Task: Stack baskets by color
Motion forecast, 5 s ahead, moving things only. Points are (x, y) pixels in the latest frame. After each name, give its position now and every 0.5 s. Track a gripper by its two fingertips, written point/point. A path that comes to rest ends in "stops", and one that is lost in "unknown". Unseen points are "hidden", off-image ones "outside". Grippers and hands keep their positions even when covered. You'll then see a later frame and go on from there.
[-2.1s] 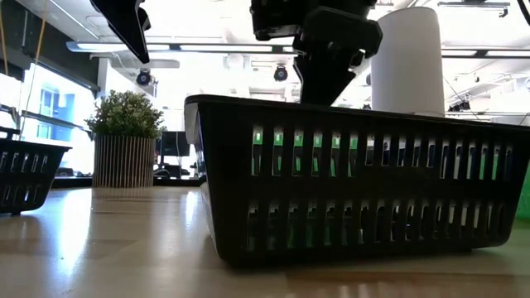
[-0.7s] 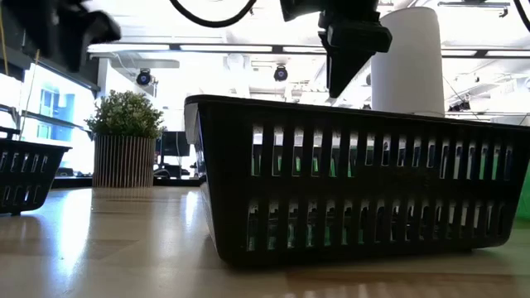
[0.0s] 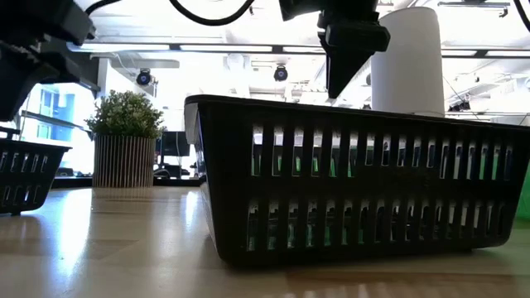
black slotted basket: (15, 175) (15, 175) (15, 175) (39, 173) (58, 167) (80, 157) (116, 124) (142, 102) (165, 97) (185, 93) (200, 90)
robot's left gripper: (2, 122)/outside outside outside (5, 162)/(5, 162) (38, 158)/(38, 158) (70, 149)/(70, 149) (116, 99)/(116, 99) (131, 84)/(131, 84) (145, 84)/(145, 84) (166, 81)/(166, 81) (168, 83)/(168, 80)
robot's right gripper: (332, 98)/(330, 90) (331, 98)/(330, 90) (330, 98)/(329, 91) (336, 97)/(338, 91) (329, 92)/(335, 88) (257, 66)/(270, 71) (216, 36)/(239, 48) (193, 31)/(218, 47) (204, 57)/(228, 70) (229, 83)/(236, 87) (236, 87)/(237, 87)

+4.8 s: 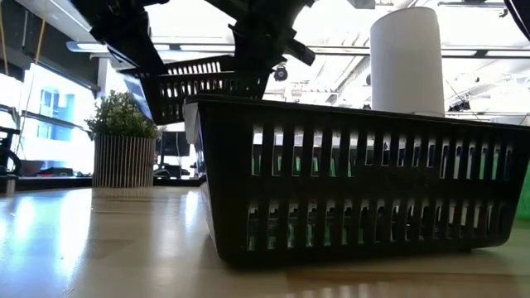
black slotted basket: (358, 179) (358, 179) (358, 179) (358, 179) (358, 179) (358, 179) (358, 179) (358, 179) (368, 181) (368, 181) (384, 182)
black slotted basket: (196, 90) (207, 90) (237, 74) (303, 62) (325, 36) (336, 6) (352, 17) (356, 40) (364, 83) (370, 130) (388, 142)
robot's left gripper: (169, 82)/(170, 81) (175, 70)/(172, 58) (160, 64)/(150, 47) (162, 62)/(151, 46) (164, 62)/(152, 48) (165, 62)/(152, 49) (163, 62)/(149, 50) (161, 64)/(146, 52) (160, 65)/(145, 54) (156, 69)/(141, 58) (157, 69)/(142, 59)
robot's right gripper: (234, 86)/(235, 87) (243, 89)/(243, 89) (268, 80)/(268, 80) (338, 61)/(338, 61) (382, 44)/(382, 44) (388, 25)/(388, 25) (409, 69)/(409, 69) (415, 96)/(415, 96) (428, 121)/(428, 121) (407, 119)/(432, 124) (432, 117)/(461, 120)

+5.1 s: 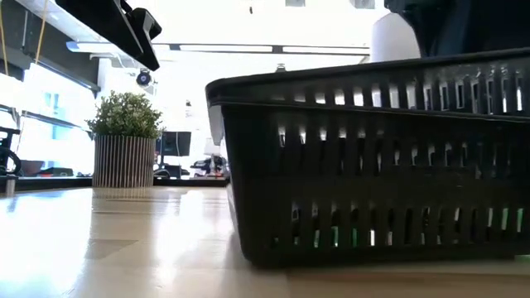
black slotted basket: (388, 182) (398, 184) (398, 184) (406, 151) (389, 178) stops
black slotted basket: (392, 143) (400, 156) (400, 156) (407, 139) (390, 167) stops
robot's left gripper: (157, 69)/(142, 59) (157, 69)/(142, 59) (157, 69)/(142, 59) (158, 68)/(143, 57) (177, 70)/(165, 67) (214, 77)/(208, 76) (227, 79)/(223, 79) (235, 97)/(231, 97) (249, 105)/(244, 108) (254, 136)/(250, 142) (256, 157)/(254, 163)
robot's right gripper: (437, 120)/(467, 123) (446, 136)/(475, 136) (459, 102)/(485, 101) (487, 139)/(514, 136) (411, 80)/(430, 81) (343, 86)/(355, 83) (328, 100)/(338, 95) (321, 77)/(335, 78) (338, 44)/(355, 50) (359, 40)/(375, 47) (357, 47)/(372, 52)

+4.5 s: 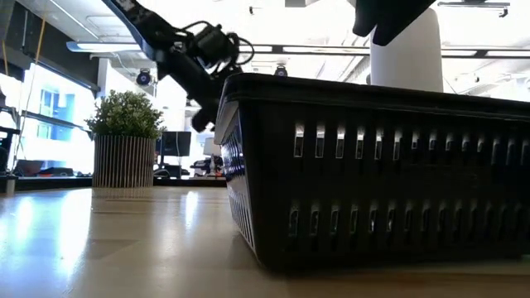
white plastic basket: hidden hidden hidden hidden hidden hidden hidden (219, 53) (211, 46) (201, 38) (181, 28)
robot's left gripper: (254, 136)/(250, 142) (256, 157)/(254, 163) (250, 170)/(248, 175) (241, 181)/(241, 181) (238, 183)/(238, 183) (236, 172)/(236, 172) (223, 125)/(223, 125) (203, 87)/(203, 87) (184, 80)/(184, 80) (169, 72)/(169, 72) (151, 62)/(151, 62)
robot's right gripper: (359, 40)/(375, 47) (357, 47)/(372, 52) (361, 55)/(376, 58) (346, 64)/(362, 66) (344, 65)/(359, 67) (342, 65)/(357, 67) (329, 57)/(344, 59) (329, 30)/(342, 33) outside outside outside

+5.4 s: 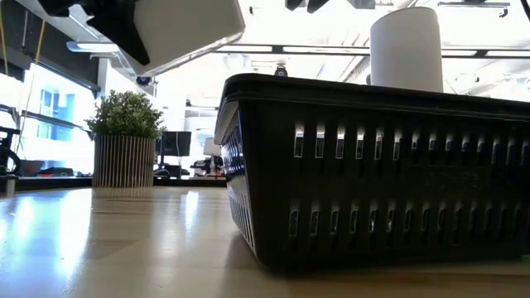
white plastic basket: (174, 29) (172, 50) (173, 56) (177, 53) (180, 50) (186, 51) (192, 53) (197, 54) (197, 51) (194, 41) (194, 43)
robot's left gripper: (150, 63)/(150, 63) (133, 82)/(133, 82) (134, 91)/(134, 91) (134, 92)/(134, 92) (142, 82)/(142, 82) (147, 77)/(147, 77) (158, 72)/(150, 80) (155, 71)/(141, 80) (163, 63)/(153, 74) (158, 50)/(146, 57) (156, 54)/(145, 60)
robot's right gripper: (291, 11)/(309, 14) outside/(295, 4) outside/(261, 10) outside/(251, 8) (226, 16)/(246, 28) (235, 35)/(239, 37) (244, 39)/(244, 39) (256, 42)/(256, 42) (249, 41)/(249, 41) (247, 48)/(247, 48) (244, 45)/(244, 45)

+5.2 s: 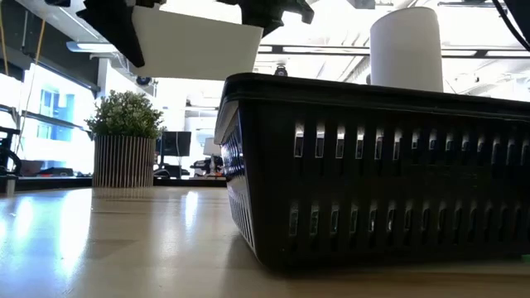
white plastic basket: (194, 46) (192, 49) (191, 50) (205, 82) (212, 100) (230, 72) (263, 29) (331, 17) (399, 39) (412, 63) (420, 68)
robot's left gripper: (155, 62)/(143, 66) (147, 67)/(129, 68) (150, 65)/(133, 69) (147, 45)/(122, 24) (140, 14)/outside (149, 23)/(130, 8) stops
robot's right gripper: (244, 46)/(244, 46) (248, 54)/(248, 54) (241, 54)/(241, 54) (249, 65)/(249, 65) (256, 67)/(256, 67) (274, 33)/(274, 33) outside (368, 16)/(368, 16) (434, 54)/(434, 54) (452, 76)/(452, 76) (456, 77)/(456, 77)

